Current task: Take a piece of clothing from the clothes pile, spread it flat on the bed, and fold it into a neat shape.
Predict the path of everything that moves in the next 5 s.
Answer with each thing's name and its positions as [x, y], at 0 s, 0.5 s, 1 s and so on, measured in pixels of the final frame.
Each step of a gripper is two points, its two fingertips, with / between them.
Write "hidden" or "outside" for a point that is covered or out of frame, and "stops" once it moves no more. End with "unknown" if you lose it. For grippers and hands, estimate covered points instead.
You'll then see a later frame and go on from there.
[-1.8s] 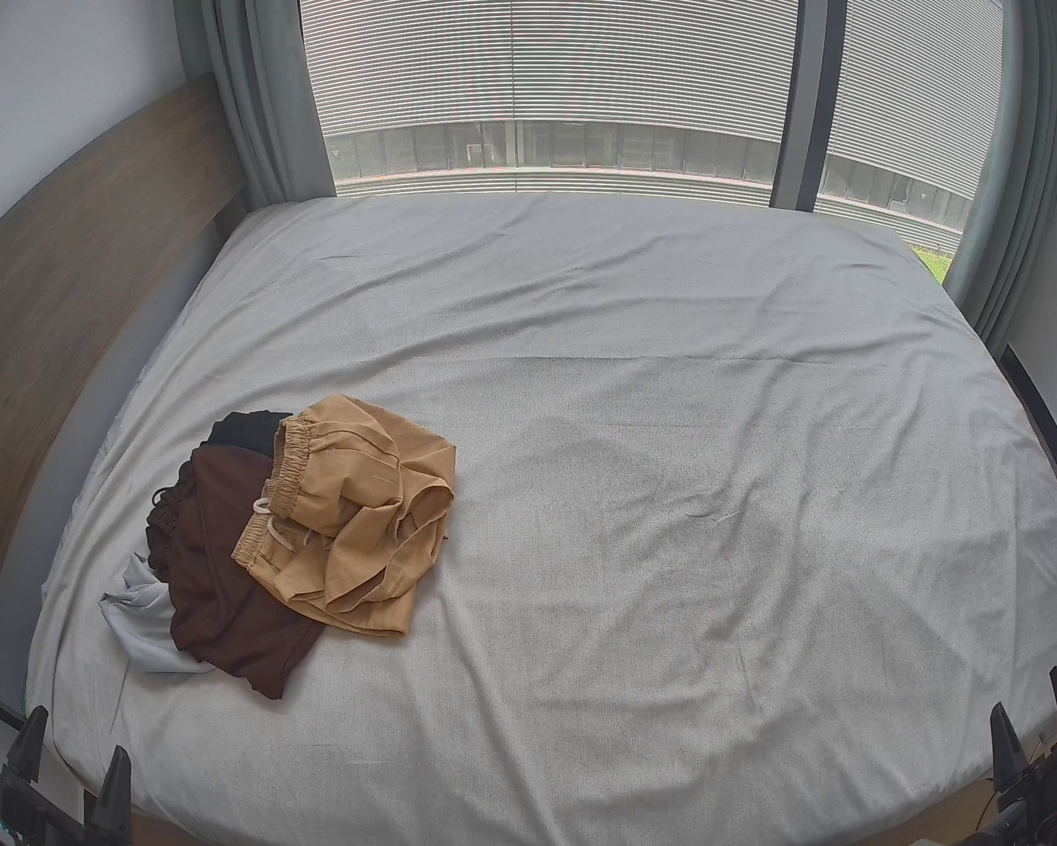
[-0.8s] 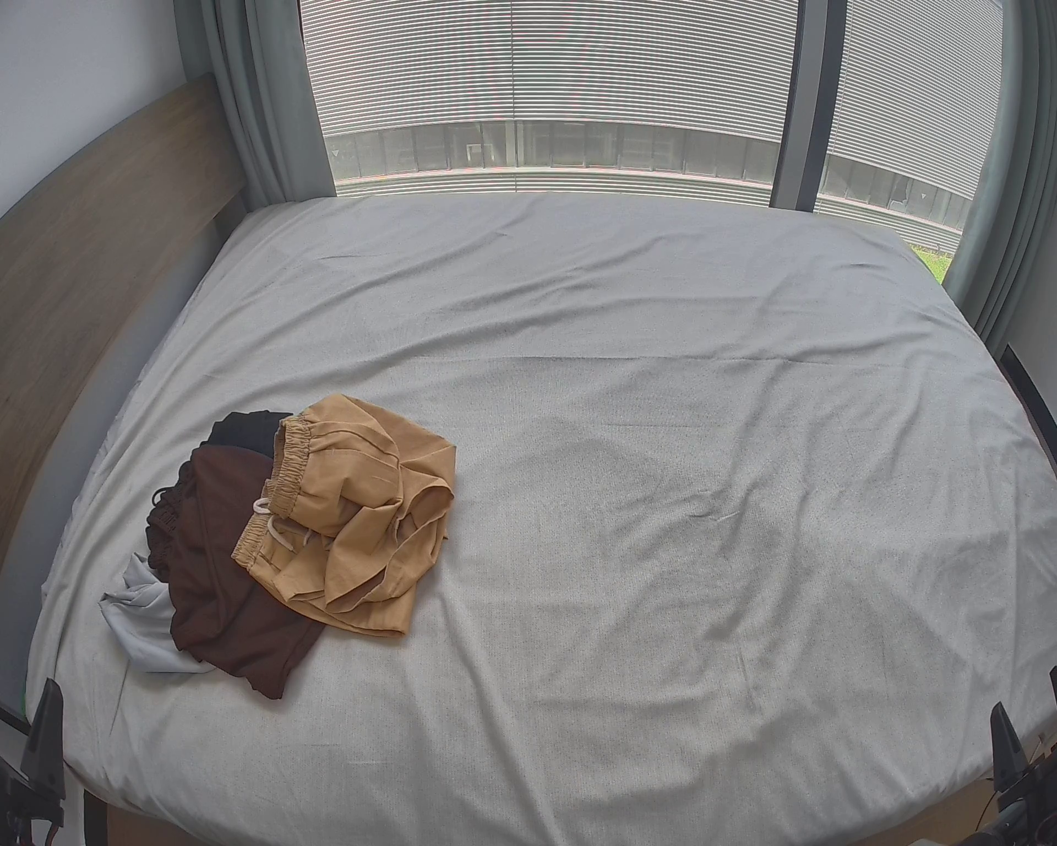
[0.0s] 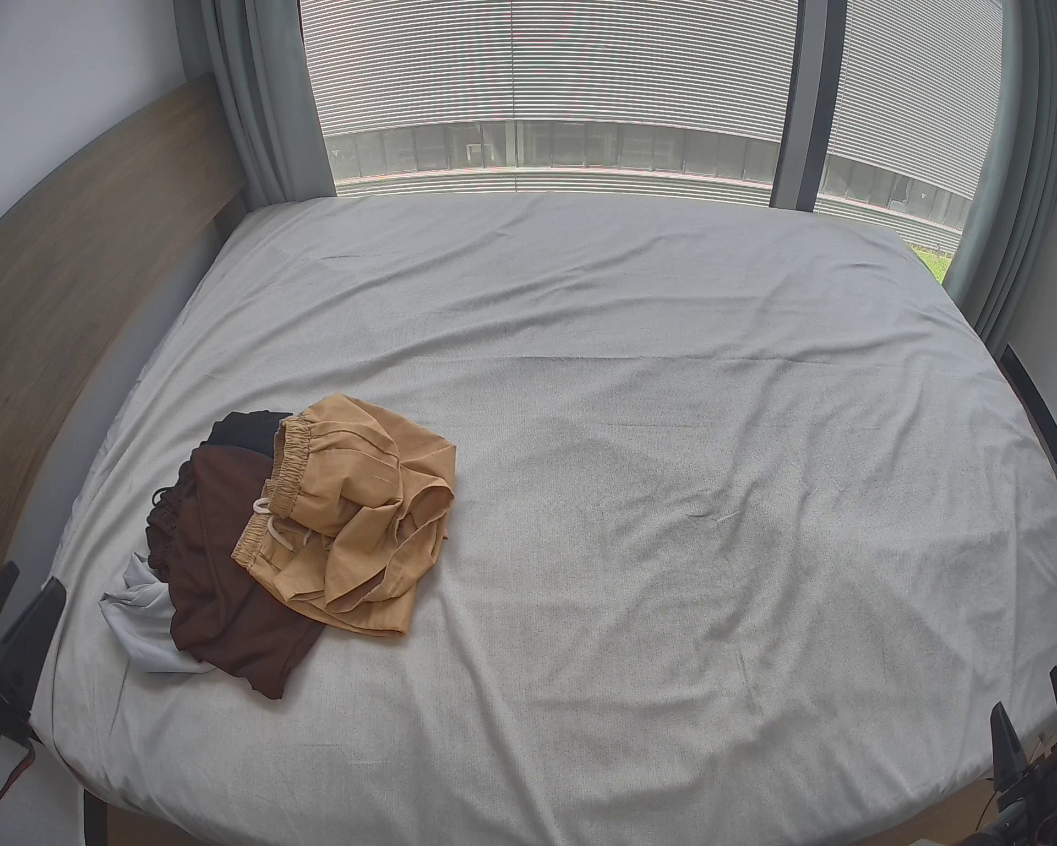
robot's left gripper: [13, 563]/[56, 583] [62, 546]/[106, 547] [114, 486]/[173, 466] [160, 472]/[222, 446] [193, 472]/[248, 443] [221, 471]/[276, 443] [243, 463]/[297, 437] [266, 463]/[319, 439] [285, 450]/[335, 422] [307, 447]/[343, 428] [322, 444]/[325, 442]

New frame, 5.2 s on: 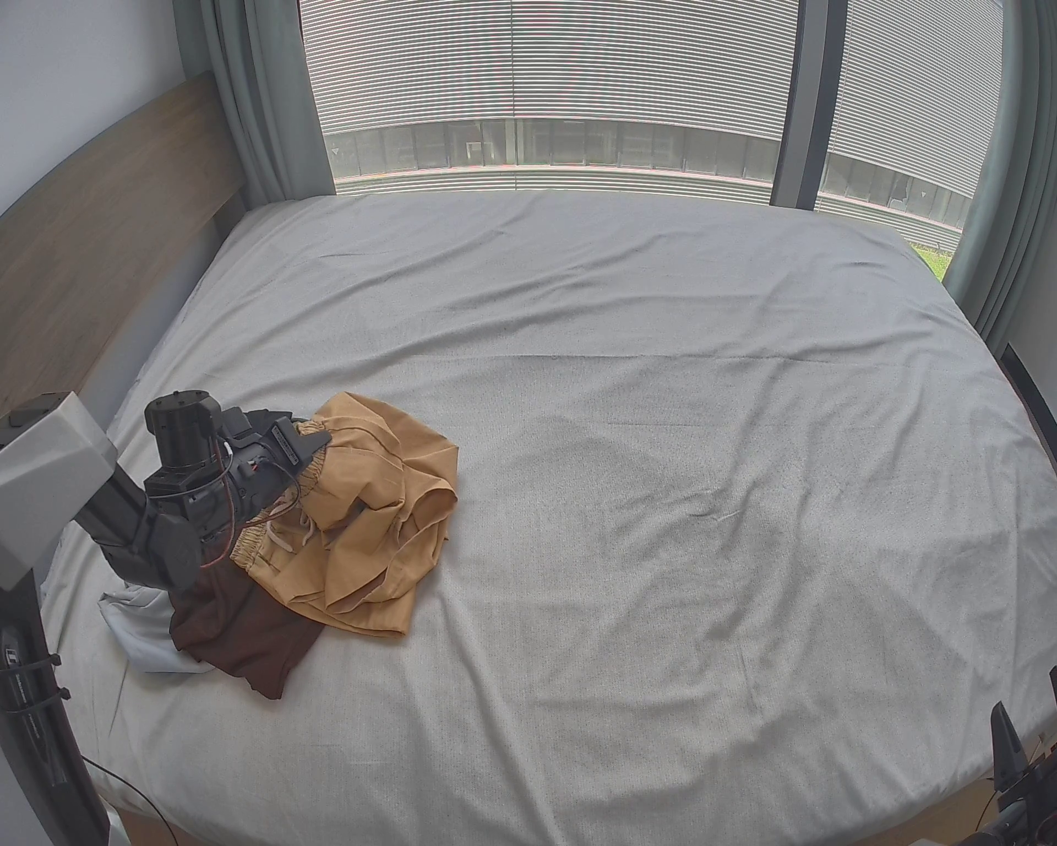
tan drawstring shorts: [353, 514] [362, 516] [368, 514] [382, 514] [404, 513] [433, 513] [482, 520] [532, 526] [596, 526] [669, 520] [644, 544]
robot's left gripper: [325, 438]/[328, 436] [327, 447]/[329, 445] [330, 422]/[331, 418] [372, 377]/[371, 371] [388, 353]/[387, 347] [402, 299]/[400, 292] [479, 284]/[476, 275] [532, 281]/[529, 272] [611, 283]/[609, 274] [708, 230]/[704, 219] [647, 295]/[645, 287]

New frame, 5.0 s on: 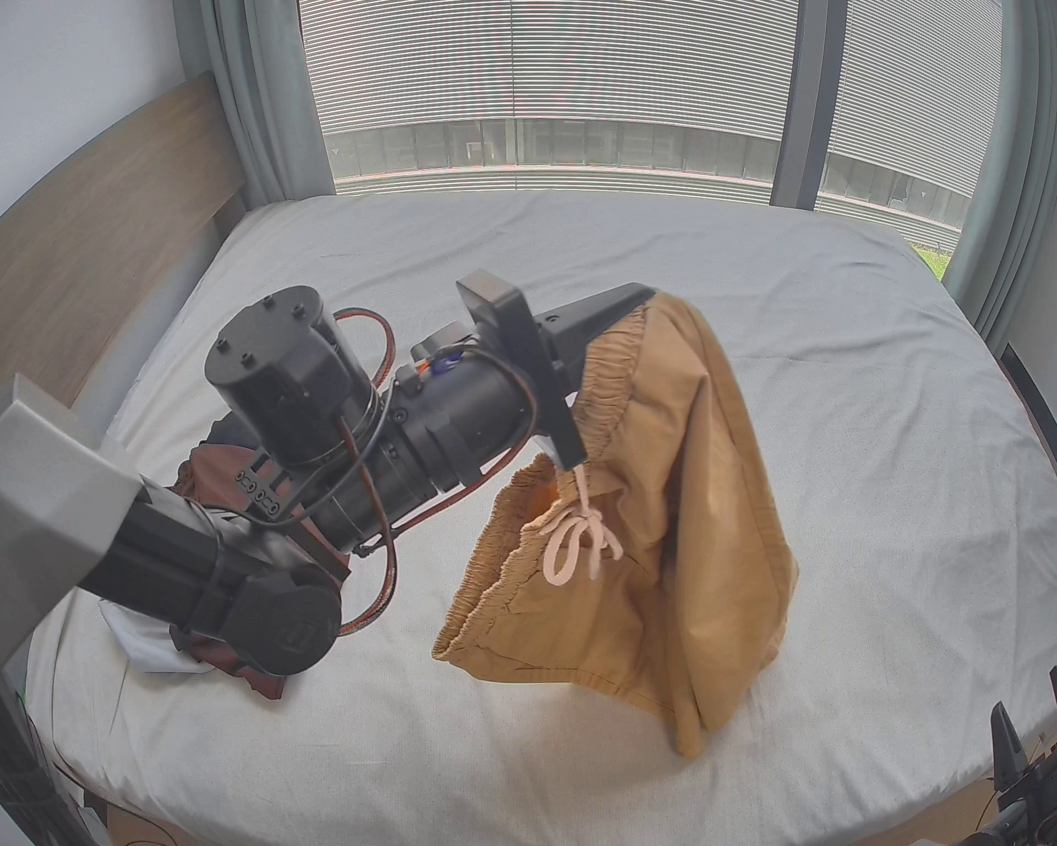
tan drawstring shorts: [644, 544] [580, 560] [538, 566] [529, 575] stops
robot's left gripper: [647, 295]/[645, 287] [531, 345]/[531, 339] [439, 347]/[439, 342] [421, 396]/[422, 392] [397, 386]/[398, 383] [395, 383]/[396, 379] [396, 386]/[397, 383] [402, 405]/[403, 402] stops
robot's right gripper: [1002, 699]/[1055, 666] [1002, 699]/[1055, 666] [1002, 700]/[1055, 666] [1002, 699]/[1055, 666] [1037, 671]/outside outside [942, 355]/[967, 380] [845, 465]/[868, 486] [781, 536]/[815, 551] [734, 572]/[774, 585] [694, 607]/[734, 622]

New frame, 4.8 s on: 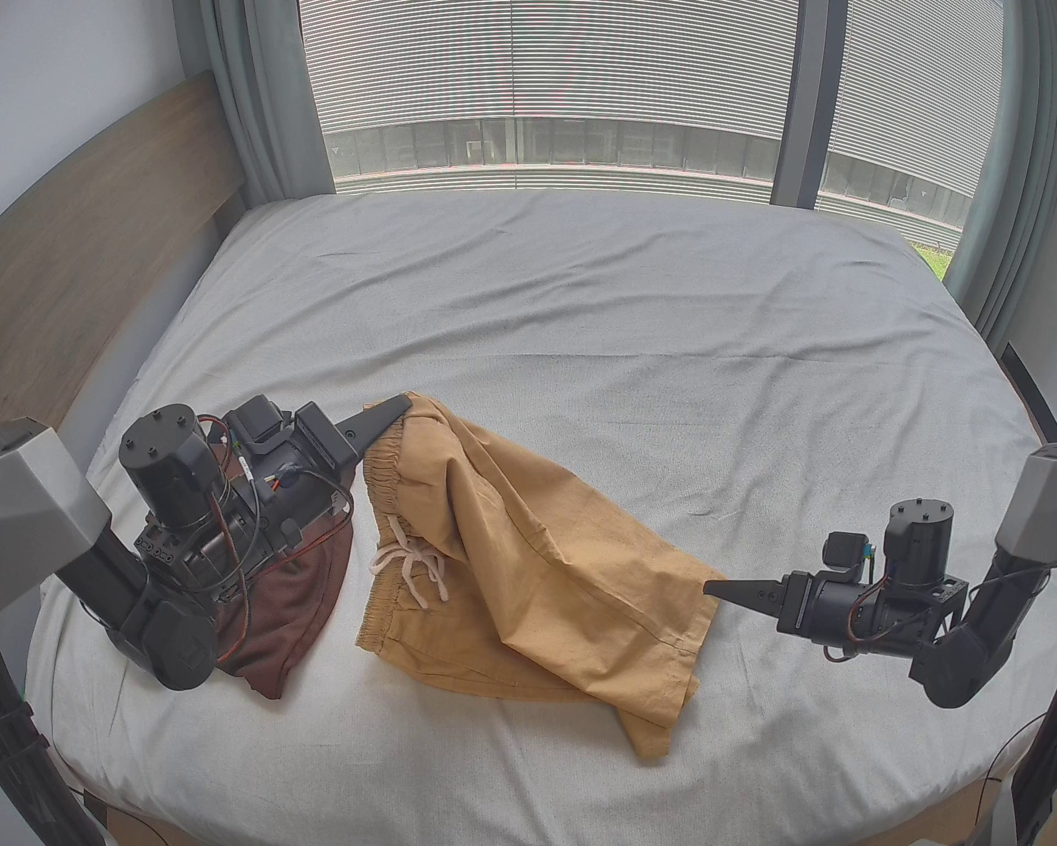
tan drawstring shorts: [524, 577] [524, 577] [524, 577] [524, 577] [524, 577] [524, 577] [526, 577] [533, 569] [540, 559] [545, 549] [549, 542]
robot's left gripper: [403, 403]/[404, 400] [405, 406]/[406, 403] [405, 407]/[407, 404] [405, 407]/[406, 404] [406, 407]/[407, 403] [406, 406]/[408, 403] [405, 406]/[407, 403] [400, 399]/[401, 396] [377, 392]/[378, 389] [362, 403]/[364, 400] [351, 418]/[353, 415]
robot's right gripper: [709, 581]/[748, 594] [680, 633]/[720, 648] [653, 631]/[694, 648] [636, 623]/[676, 642] [627, 607]/[665, 629] [624, 610]/[662, 631] [649, 614]/[651, 615] [693, 536]/[695, 537] [732, 485]/[733, 487] [755, 449]/[756, 451] [772, 430]/[773, 431]

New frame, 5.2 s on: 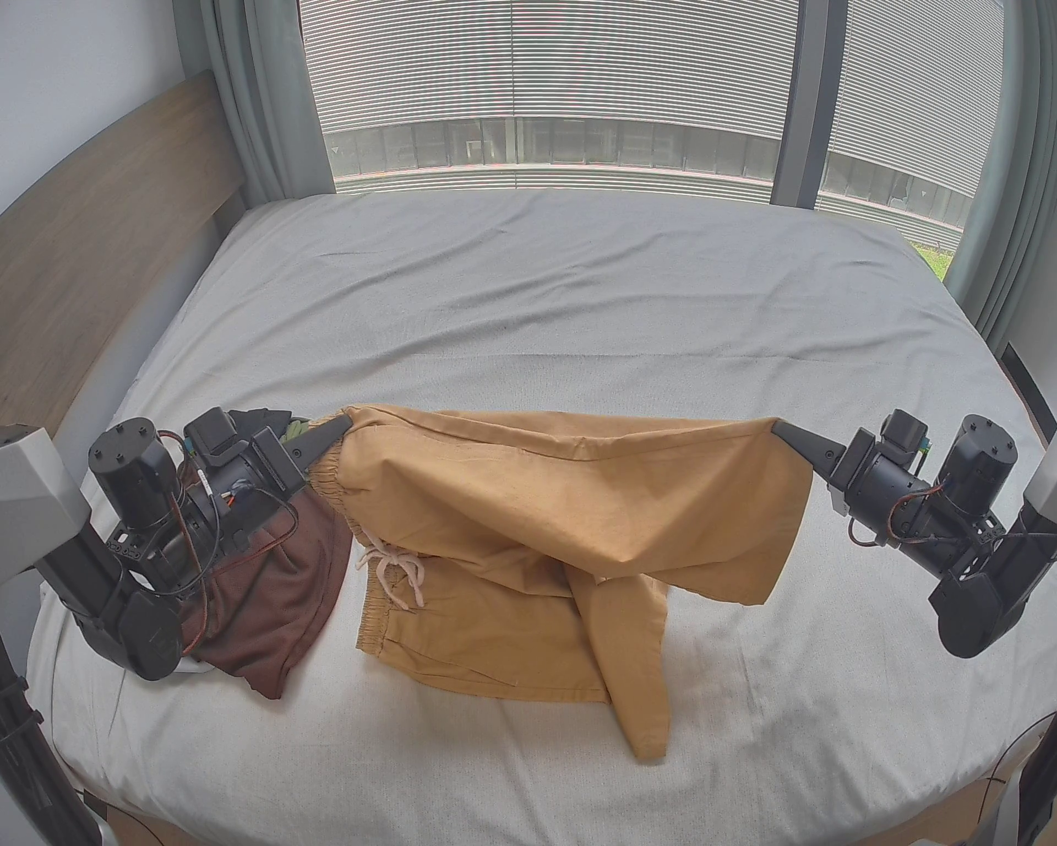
tan drawstring shorts: [550, 540] [553, 535] [553, 532] [550, 523] [542, 523] [536, 526] [533, 527] [533, 527] [528, 540] [525, 555] [523, 559]
robot's left gripper: [344, 421]/[346, 419] [337, 428]/[339, 427] [333, 434]/[335, 432] [330, 421]/[332, 419] [338, 412]/[341, 410] [346, 412]/[348, 410] [349, 397]/[351, 395] [353, 397]/[355, 395] [339, 403]/[364, 381] [330, 421]/[366, 388] [304, 445]/[351, 420]
robot's right gripper: [778, 423]/[779, 425] [792, 410]/[792, 412] [793, 407]/[794, 409] [775, 379]/[776, 380] [758, 377]/[758, 378] [738, 375]/[739, 376] [725, 375]/[726, 376] [718, 374]/[720, 375] [713, 356]/[731, 375] [719, 394]/[743, 415] [713, 458]/[743, 474]

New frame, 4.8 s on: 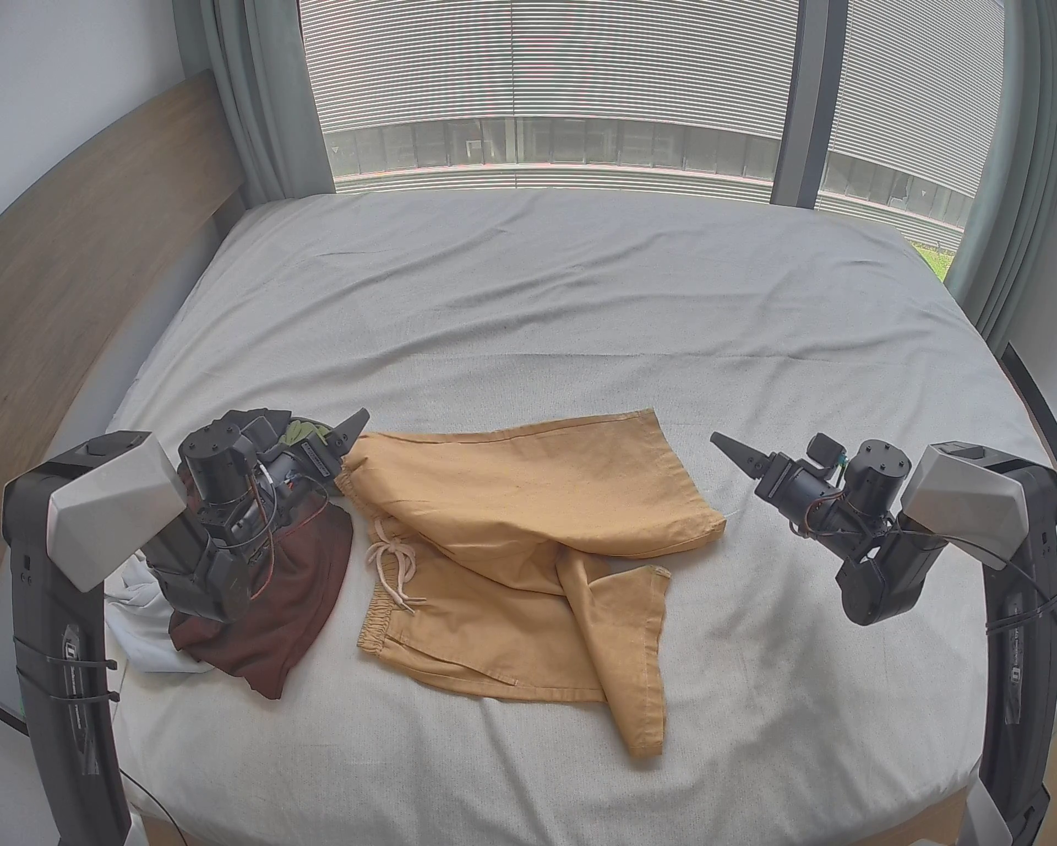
robot's left gripper: [315, 437]/[361, 413] [306, 476]/[354, 455] [327, 490]/[376, 474] [335, 493]/[385, 478] [337, 493]/[387, 478] [340, 496]/[390, 481] [341, 499]/[391, 484] [342, 504]/[392, 489] [337, 520]/[387, 505] [330, 561]/[380, 550] [318, 606]/[368, 598]
robot's right gripper: [717, 433]/[745, 451] [699, 511]/[735, 518] [669, 582]/[707, 585] [631, 616]/[669, 623] [625, 618]/[660, 628] [653, 618]/[655, 618] [703, 603]/[705, 603] [728, 589]/[729, 590] [730, 589]/[732, 590] [720, 575]/[750, 592] [732, 549]/[763, 568]

